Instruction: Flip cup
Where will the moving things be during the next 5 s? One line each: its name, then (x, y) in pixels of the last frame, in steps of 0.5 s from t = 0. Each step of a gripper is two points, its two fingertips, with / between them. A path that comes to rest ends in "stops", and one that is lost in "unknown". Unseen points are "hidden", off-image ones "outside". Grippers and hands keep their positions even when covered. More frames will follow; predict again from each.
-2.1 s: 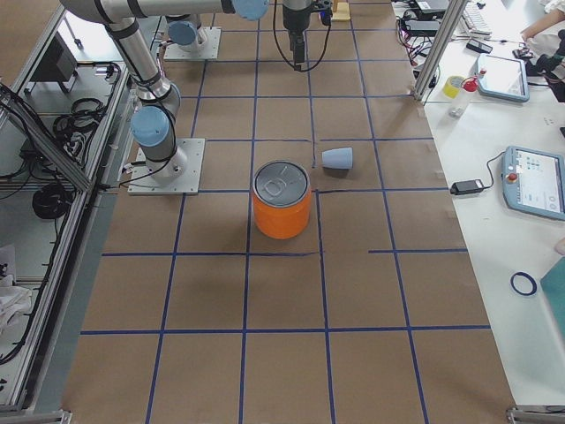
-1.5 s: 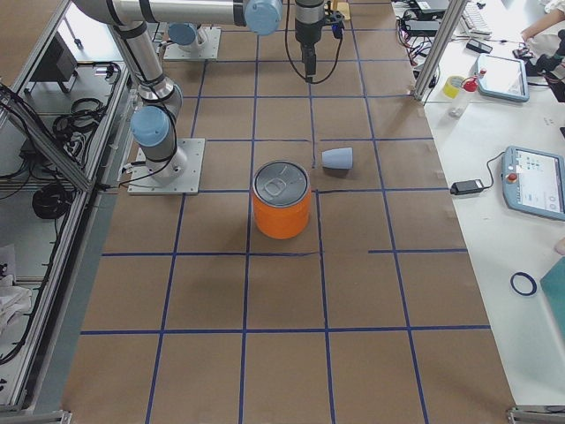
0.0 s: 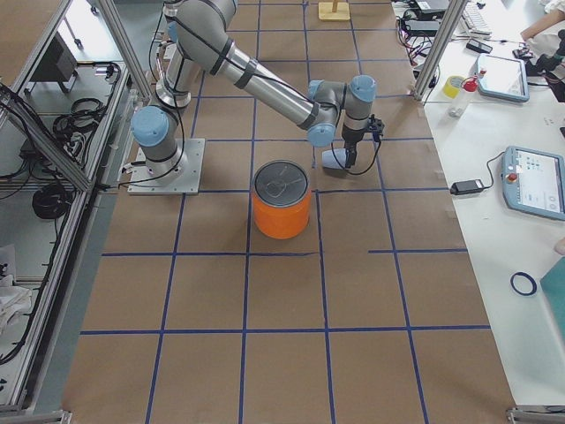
light blue cup: (337, 159) (337, 158) (337, 157) (325, 118) (313, 80) stops
robot's left gripper: outside outside outside outside outside outside outside outside outside outside (308, 2)/(311, 11)
robot's right gripper: (347, 150)/(348, 168) (346, 153)/(347, 170) (348, 134)/(350, 149) (327, 84)/(337, 94) (309, 71)/(324, 77) (304, 74)/(321, 74) (302, 77)/(319, 76) (302, 77)/(320, 75) (306, 69)/(326, 68) (303, 58)/(323, 64) (291, 54)/(309, 66)

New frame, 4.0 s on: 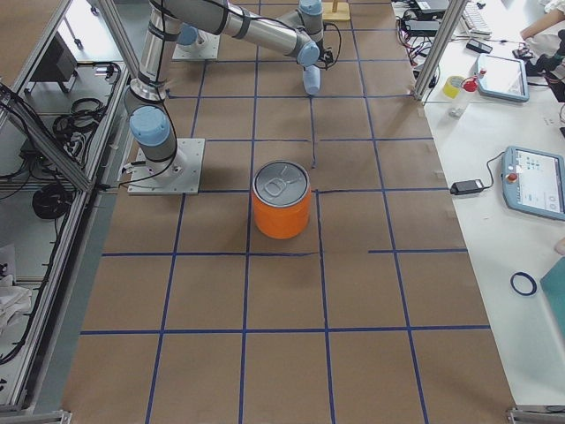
light blue cup: (312, 81) (312, 81) (312, 81) (312, 81) (312, 81) (312, 81) (312, 80) (321, 64) (331, 47) (338, 35) (337, 36)
robot's left gripper: outside outside outside/(311, 9) (315, 38)/(319, 42) (313, 61)/(318, 64) (309, 72)/(315, 74) (312, 75)/(315, 76) (325, 67)/(326, 67) (338, 42)/(339, 43) (342, 31)/(342, 31) (338, 35)/(339, 36)
robot's right gripper: (306, 70)/(325, 69) (305, 58)/(324, 64) (292, 54)/(309, 66) (294, 56)/(307, 71) (302, 59)/(310, 75) (314, 50)/(322, 66) (319, 47)/(327, 64) (320, 53)/(328, 70) (320, 56)/(327, 73) stops

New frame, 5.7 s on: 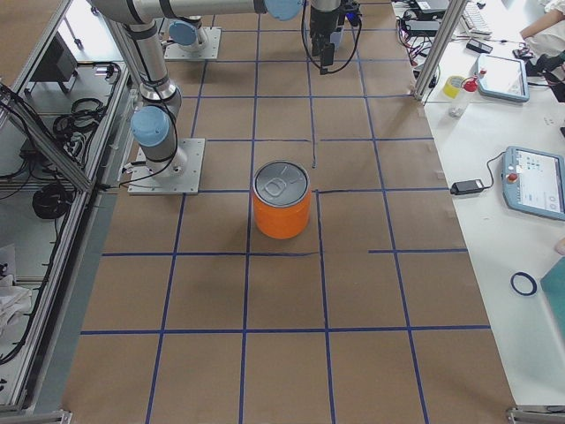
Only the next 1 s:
robot's left gripper: (334, 21)/(337, 29) outside outside

